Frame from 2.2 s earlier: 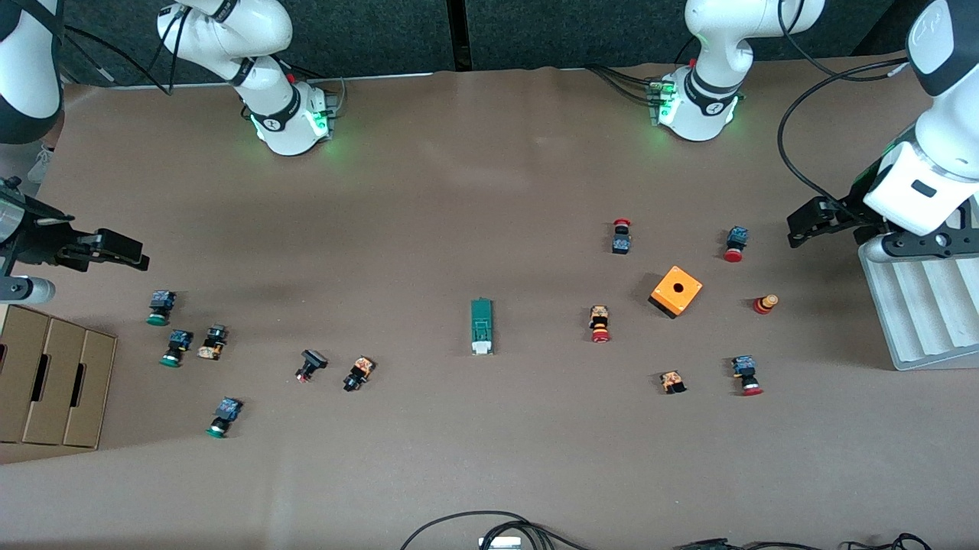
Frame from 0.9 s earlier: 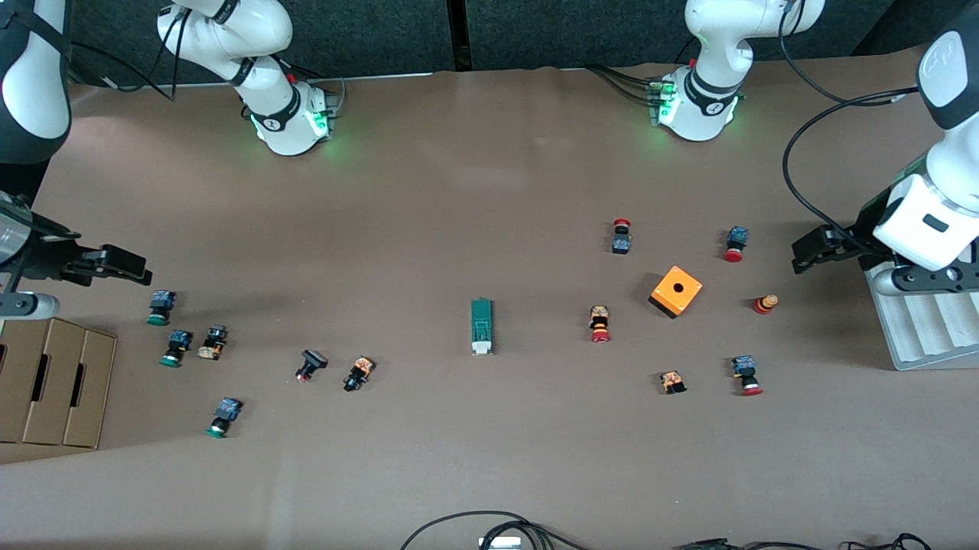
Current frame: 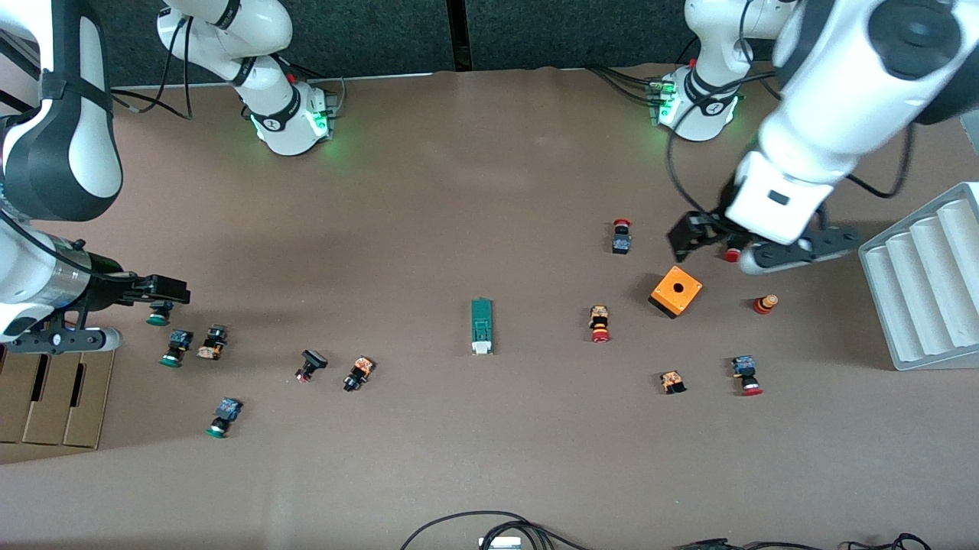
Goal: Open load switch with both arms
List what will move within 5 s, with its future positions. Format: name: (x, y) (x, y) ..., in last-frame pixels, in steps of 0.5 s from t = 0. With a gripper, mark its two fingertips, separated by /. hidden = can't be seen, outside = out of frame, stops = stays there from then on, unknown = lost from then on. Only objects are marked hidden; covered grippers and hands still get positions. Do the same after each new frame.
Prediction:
robot's left gripper: (680, 258)/(736, 246) (572, 259)/(625, 243) (504, 273)/(553, 259) (463, 286)/(507, 275) (465, 295)/(507, 288) (461, 296)/(501, 291) (465, 301)/(503, 298) (465, 303)/(500, 301) (469, 309)/(499, 308) stops
robot's right gripper: (135, 300)/(187, 299) (139, 304)/(189, 300) (150, 308)/(198, 299) (149, 309)/(198, 298) (153, 310)/(203, 298) (167, 312)/(216, 294) (220, 319)/(266, 296) (244, 322)/(289, 297) (277, 346)/(312, 309) (334, 378)/(354, 333) (373, 371)/(387, 327)

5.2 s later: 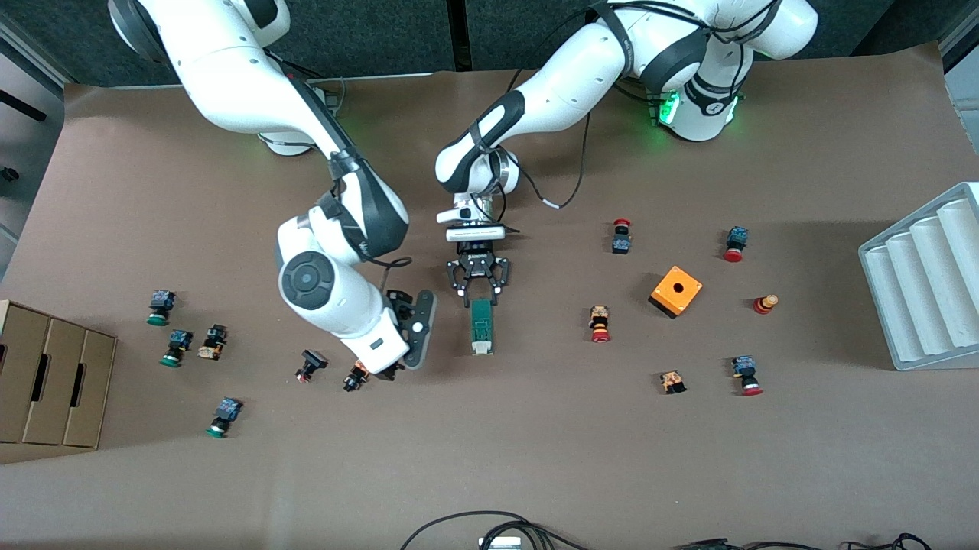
robot's right gripper: (401, 366)/(411, 321) (436, 372)/(443, 330) (461, 370)/(466, 330) (480, 367)/(482, 329) (480, 368)/(482, 331) (482, 364)/(484, 333) (483, 363)/(484, 335) stops

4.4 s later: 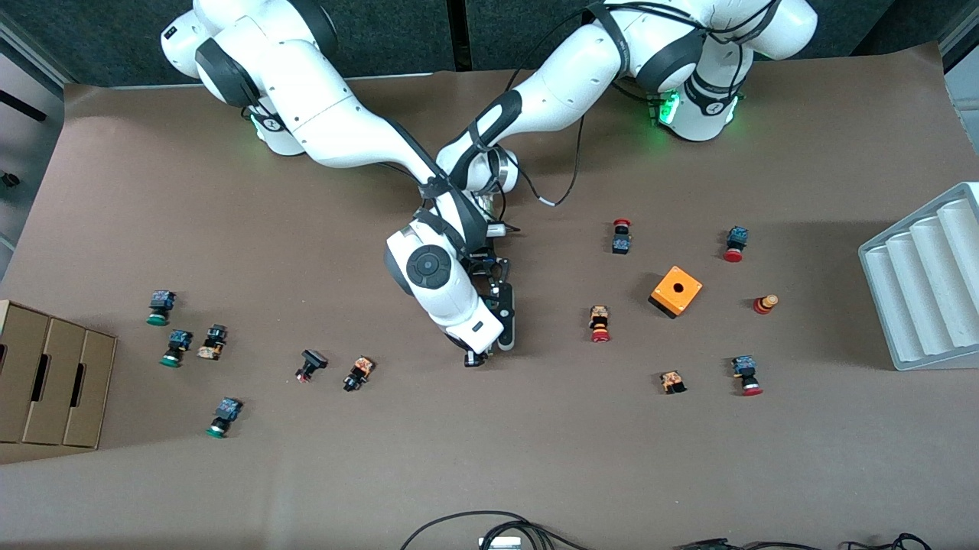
robot's right gripper: (484, 356)/(484, 342) (483, 356)/(484, 342) (483, 354)/(484, 340) (482, 349)/(482, 335) (482, 347)/(482, 333) (482, 343)/(482, 329) (482, 342)/(482, 327) (484, 339)/(484, 326) stops

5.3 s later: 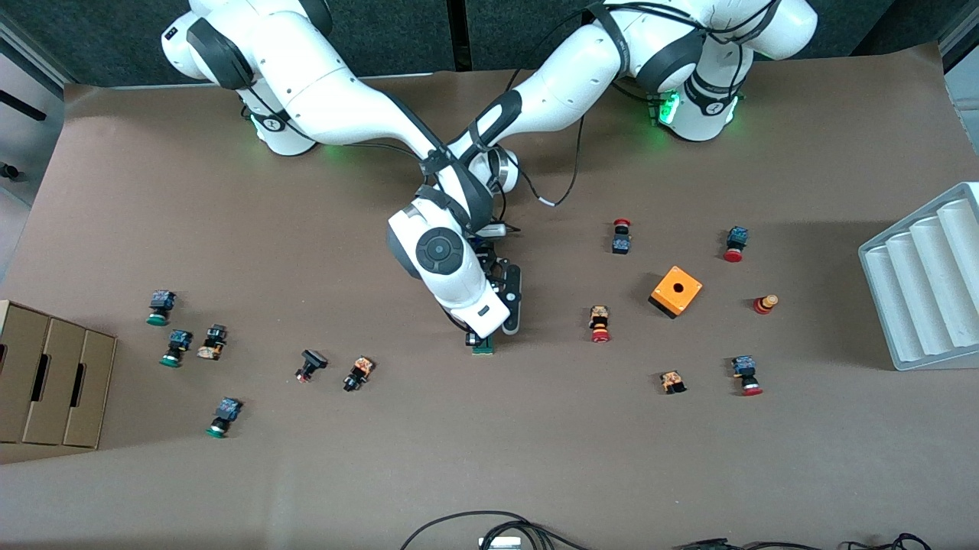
robot's right gripper: (484, 331)/(485, 319) (487, 327)/(488, 315) (484, 324)/(485, 312) (480, 320)/(481, 308) (478, 318)/(479, 306) stops

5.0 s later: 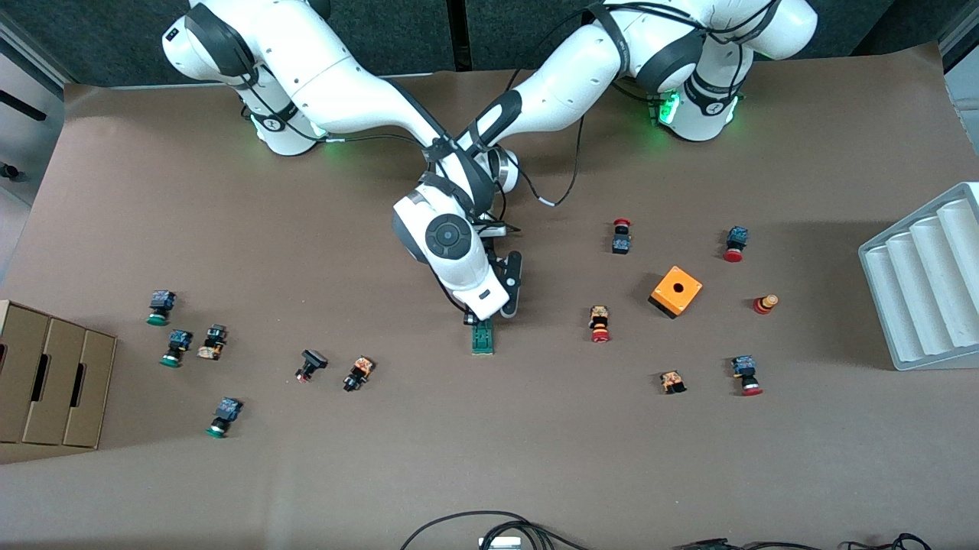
robot's left gripper: (472, 309)/(492, 307) (472, 309)/(492, 307) (472, 309)/(492, 307) (472, 309)/(492, 307) (460, 304)/(497, 302) (459, 303)/(497, 301) (463, 300)/(501, 294) (461, 289)/(499, 281) (465, 281)/(500, 274) (471, 269)/(501, 266) (494, 273)/(525, 277)
robot's right gripper: (480, 311)/(482, 300) (482, 311)/(483, 300) (482, 312)/(484, 298) (477, 324)/(482, 292) (476, 322)/(483, 282) (456, 329)/(469, 286) (443, 325)/(469, 284) (426, 311)/(466, 278) (360, 327)/(409, 303) (289, 341)/(340, 325) (193, 350)/(242, 346)

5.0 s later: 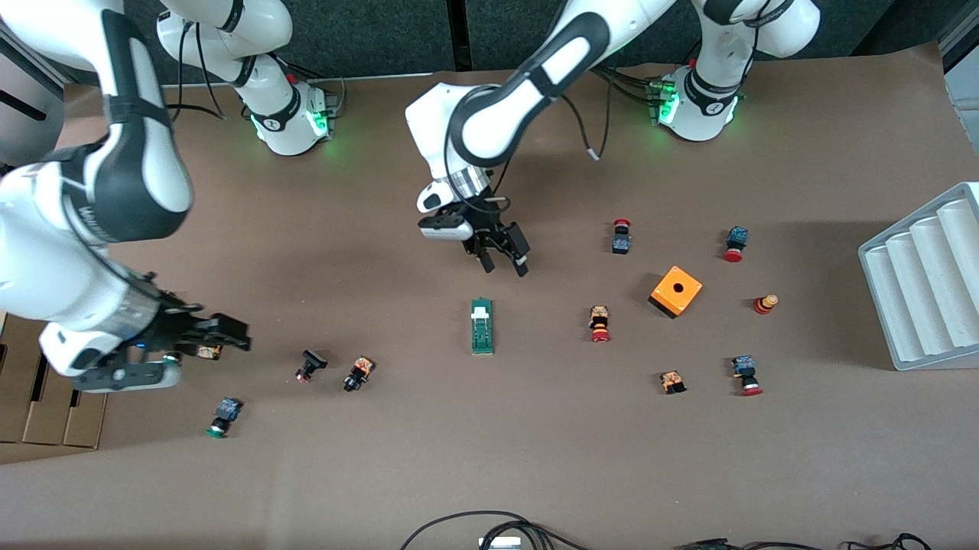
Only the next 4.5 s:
robot's left gripper: (492, 273)/(524, 276) (518, 280)/(559, 295) (558, 287)/(607, 306) (665, 264)/(723, 276) (761, 255)/(824, 258) (787, 251)/(850, 251) (796, 241)/(858, 239) (796, 242)/(858, 240) (802, 247)/(865, 245) (794, 251)/(856, 250)
robot's right gripper: (198, 350)/(248, 346) (154, 338)/(202, 338) (123, 321)/(174, 322) (97, 303)/(151, 305) (85, 302)/(139, 306) (71, 294)/(123, 300) (74, 275)/(127, 279) (88, 271)/(142, 273) (96, 274)/(150, 275) (96, 273)/(150, 275)

